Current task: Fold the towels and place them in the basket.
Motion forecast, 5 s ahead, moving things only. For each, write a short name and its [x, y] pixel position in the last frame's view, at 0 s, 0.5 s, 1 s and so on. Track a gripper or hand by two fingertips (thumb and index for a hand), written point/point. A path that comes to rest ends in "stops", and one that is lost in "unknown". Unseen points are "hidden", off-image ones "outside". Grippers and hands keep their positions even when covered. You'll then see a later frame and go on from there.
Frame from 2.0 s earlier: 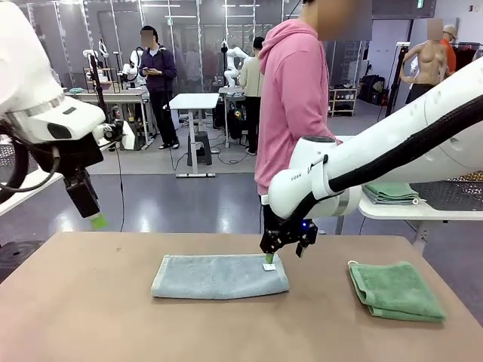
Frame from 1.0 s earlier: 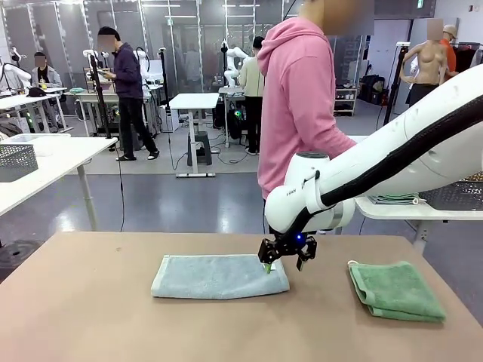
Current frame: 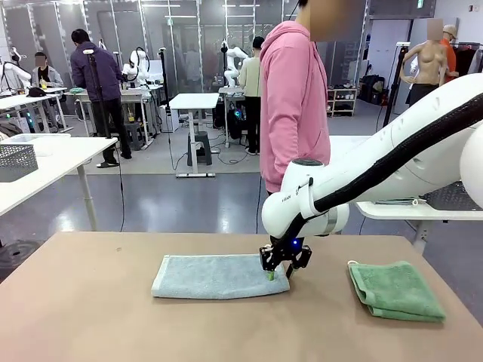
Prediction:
light blue towel: [220, 276] [219, 277] [219, 277] [263, 279] [270, 279] [264, 281] [259, 283] stops
stack of folded towels: [390, 191] [390, 191] [392, 191] [393, 191] [392, 191] [389, 185] [386, 179] hidden hidden hidden hidden
dark gray perforated basket: [449, 186] [449, 186] [449, 186] [448, 179] [413, 161] hidden hidden hidden hidden hidden hidden
hand on the left: outside outside outside outside [412, 195]/[407, 202] [402, 185]/[397, 191] [394, 177]/[389, 182] outside outside outside [389, 186]/[386, 192]
robot's right gripper: [290, 277]/[271, 278] [276, 278]/[271, 278] [275, 279]/[272, 279] [314, 256]/[310, 257] [296, 238]/[292, 240] [261, 254]/[258, 256] [250, 256]/[227, 267] [248, 254]/[224, 265] [251, 251]/[220, 263] stops

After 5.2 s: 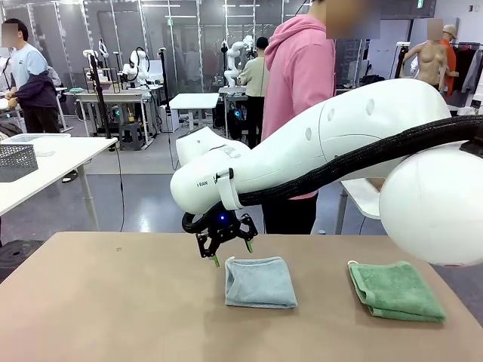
hand on the left: [389, 186]/[386, 192] [316, 203]/[311, 209] [302, 206]/[297, 211] [303, 205]/[298, 210] [274, 207]/[269, 212] [215, 208]/[212, 214] [208, 208]/[205, 215] [214, 208]/[210, 215] [251, 210]/[248, 215] [240, 203]/[237, 209] [233, 200]/[230, 206]
hand on the right: outside outside outside [328, 165]/[331, 170] [312, 189]/[312, 194] [297, 192]/[298, 197] outside outside outside [318, 210]/[319, 216] [313, 209]/[314, 215]
robot's right gripper: [248, 250]/[217, 262] [248, 213]/[212, 217] [293, 242]/[261, 232] [303, 267]/[279, 251] [303, 279]/[281, 263] [296, 285]/[274, 268] [276, 281]/[273, 279] [274, 282]/[271, 280] [274, 280]/[272, 279] [274, 281]/[272, 280] [275, 270]/[274, 270]

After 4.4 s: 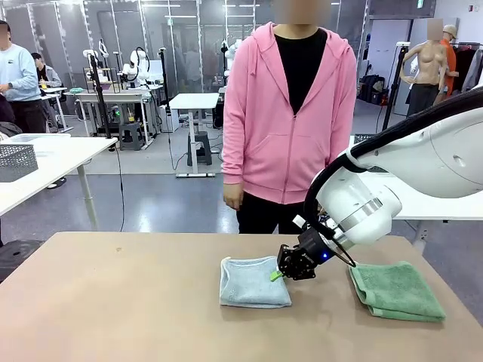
light blue towel: [254, 283] [255, 281] [293, 272] [333, 264] [361, 268] [388, 276] [405, 282] [403, 290] [404, 291] stops
hand on the left: [241, 204]/[239, 210] [235, 199]/[232, 205] [224, 204]/[222, 210] [206, 206]/[205, 213] [203, 208]/[201, 215] [203, 210]/[202, 217] [201, 210]/[199, 218] [201, 211]/[199, 218] [204, 212]/[202, 219] [208, 212]/[206, 220] [219, 215]/[216, 223]
hand on the right: [318, 210]/[320, 216] [315, 210]/[317, 216] [303, 207]/[304, 213] [291, 204]/[293, 210] [284, 204]/[287, 210] [279, 204]/[282, 210] [279, 204]/[281, 210] [279, 204]/[282, 210] [284, 209]/[287, 214] [289, 213]/[292, 219] [300, 220]/[303, 226]
robot's right gripper: [274, 281]/[272, 280] [274, 276]/[273, 275] [298, 251]/[297, 250] [339, 238]/[337, 237] [369, 236]/[368, 236] [400, 253]/[398, 253] [434, 271]/[420, 271] [437, 276]/[417, 276] [447, 271]/[415, 272] stops

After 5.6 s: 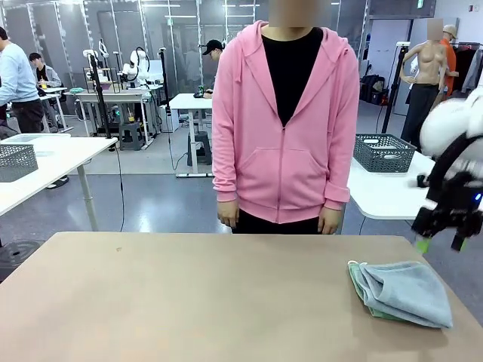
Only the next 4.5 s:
light blue towel: [405, 293] [405, 293] [405, 293] [399, 268] [384, 204] [368, 140] [385, 149] stops
green towel: [396, 291] [396, 291] [396, 291] [391, 267] [376, 207] [362, 146] hidden hidden hidden hidden
hand on the left: [238, 221]/[234, 228] [249, 222]/[245, 229] [248, 219]/[244, 226] [241, 215]/[237, 222] [244, 223]/[240, 230] [247, 231]/[242, 238] [312, 201]/[306, 207] [312, 206]/[303, 211] [329, 195]/[318, 201] [282, 212]/[271, 218]
hand on the right: [319, 229]/[323, 235] [331, 228]/[335, 233] [368, 245]/[382, 249] [400, 254]/[424, 256] [371, 193]/[391, 194] [342, 133]/[358, 132] [371, 144]/[379, 145] [371, 134]/[380, 130] [328, 163]/[330, 166] [303, 177]/[303, 182]
robot's right gripper: [454, 251]/[422, 251] outside outside outside stops

